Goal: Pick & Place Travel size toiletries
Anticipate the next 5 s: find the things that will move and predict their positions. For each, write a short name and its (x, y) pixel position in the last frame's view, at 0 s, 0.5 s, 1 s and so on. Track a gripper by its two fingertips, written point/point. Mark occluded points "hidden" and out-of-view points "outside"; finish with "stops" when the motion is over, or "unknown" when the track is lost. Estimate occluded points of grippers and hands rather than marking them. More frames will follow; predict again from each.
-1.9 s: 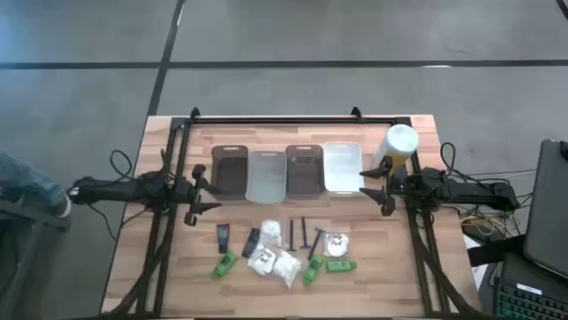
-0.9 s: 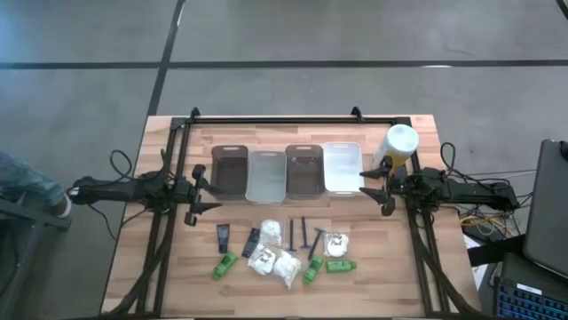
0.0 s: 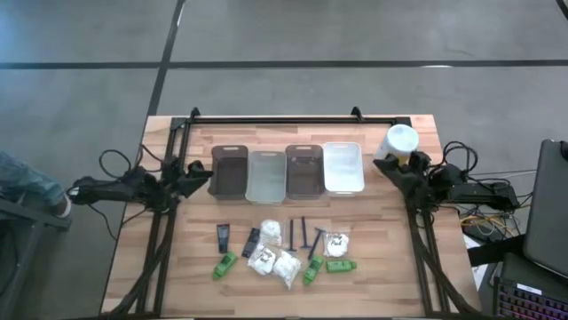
small green bottle: (341, 266) (341, 266) (341, 266) (341, 266) hidden hidden hidden hidden (325, 233) (331, 197) (342, 172)
robot's right gripper: (382, 172)/(372, 162) (371, 189)/(358, 187) (351, 252)/(353, 243) (349, 274)/(352, 259) (342, 279)/(343, 261) (340, 281)/(341, 261) (339, 280)/(340, 264) (335, 277)/(337, 270) (319, 253)/(324, 249) (316, 193)/(323, 192) (337, 163)/(344, 162)

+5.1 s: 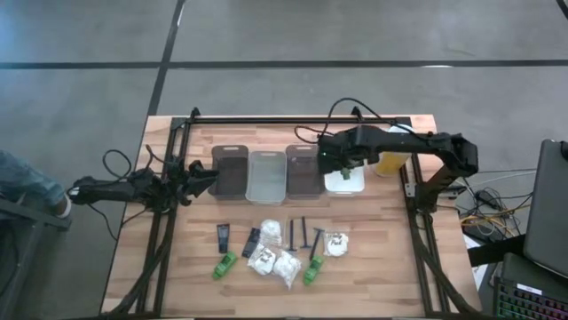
robot's right gripper: (339, 165)/(346, 164) (338, 175)/(348, 174) (326, 177)/(342, 173) (323, 204)/(341, 200) (317, 235)/(333, 232) (312, 252)/(326, 249) (317, 265)/(328, 261) (317, 272)/(333, 268) (303, 278)/(323, 277) (302, 266)/(320, 270) (303, 270)/(320, 274)

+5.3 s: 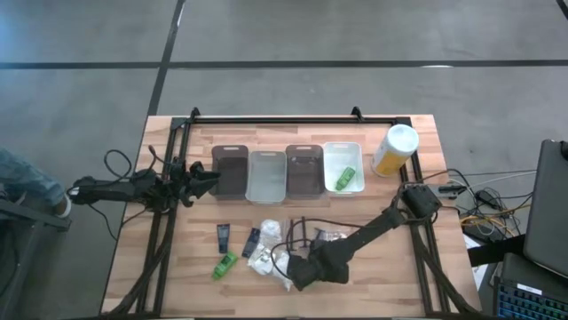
small green bottle: (345, 179) (345, 179) (345, 179) (345, 179) (345, 179) (343, 178) (332, 175) (331, 175) hidden (331, 175) (331, 175)
robot's left gripper: (222, 175)/(220, 181) (222, 175)/(220, 181) (222, 175)/(220, 181) (222, 176)/(220, 181) (223, 176)/(221, 182) (223, 176)/(221, 182) (223, 176)/(221, 182) (223, 176)/(221, 182) (224, 186)/(220, 188) (220, 191)/(217, 194) (206, 193)/(209, 199)
robot's right gripper: (305, 274)/(320, 277) (310, 278)/(320, 278) (301, 271)/(309, 271) (309, 206)/(318, 206) (336, 169)/(344, 169) (339, 177)/(348, 177) (331, 176)/(346, 175) (313, 179)/(332, 177) (305, 192)/(323, 190) (291, 193)/(308, 192) (287, 192)/(304, 193)

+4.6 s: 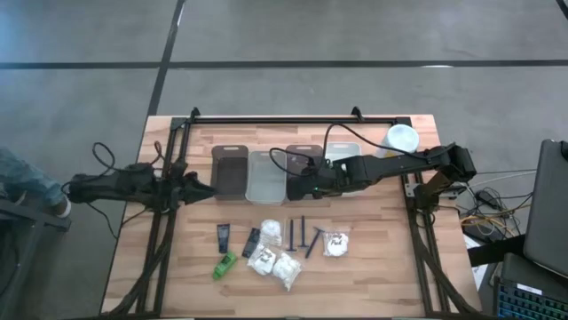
robot's left gripper: (217, 192)/(216, 195) (206, 193)/(209, 199) (205, 203)/(207, 209) (204, 211)/(205, 218) (203, 233)/(203, 239) (204, 244)/(206, 249) (204, 255)/(207, 261) (209, 263)/(213, 270) (213, 268)/(218, 275) (218, 272)/(223, 279) (217, 268)/(227, 279)
robot's right gripper: (290, 192)/(307, 191) (285, 194)/(302, 195) (285, 209)/(302, 210) (265, 235)/(281, 237) (248, 252)/(266, 252) (265, 254)/(285, 246) (284, 246)/(303, 236) (284, 242)/(302, 229) stops

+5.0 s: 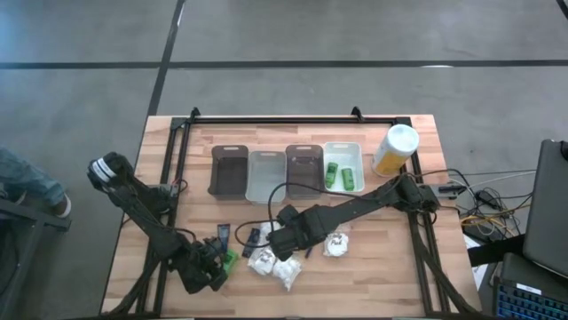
small green bottle: (227, 265) (227, 264) (227, 263) (226, 264) (225, 264) (224, 251) (223, 237) (227, 231) (230, 228) stops
robot's left gripper: (217, 268)/(227, 279) (217, 260)/(228, 271) (215, 255)/(225, 268) (220, 255)/(224, 274) (224, 257)/(225, 272) (218, 263)/(219, 272) (222, 234)/(224, 244) (227, 226)/(230, 236) (232, 222)/(235, 233) stops
robot's right gripper: (286, 240)/(303, 225) (286, 239)/(302, 224) (286, 238)/(302, 222) (286, 238)/(302, 222) (285, 239)/(301, 224) (279, 246)/(294, 230) (255, 241)/(269, 227) (236, 236)/(250, 224) (230, 234)/(244, 223) (232, 231)/(242, 224) (234, 230)/(240, 226)

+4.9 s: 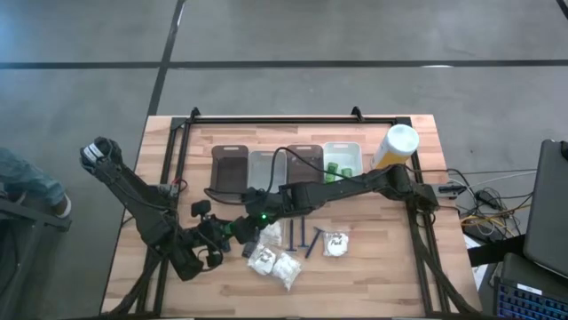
small green bottle: (232, 228) (245, 225) (253, 224) hidden hidden (348, 174) hidden (348, 169) hidden hidden hidden
robot's left gripper: (232, 223)/(235, 233) (232, 222)/(237, 240) (219, 222)/(226, 240) (217, 222)/(225, 240) (218, 220)/(227, 237) (218, 220)/(228, 236) (219, 218)/(228, 234) (218, 217)/(228, 233) (217, 212)/(227, 228) (211, 217)/(219, 233) (210, 237)/(211, 252)
robot's right gripper: (233, 231)/(240, 225) (240, 227)/(244, 224) (289, 198)/(294, 195) (336, 173)/(342, 172) (340, 162)/(345, 161) (346, 163)/(356, 161) (332, 171)/(349, 167) (314, 178)/(334, 171) (308, 177)/(327, 167) stops

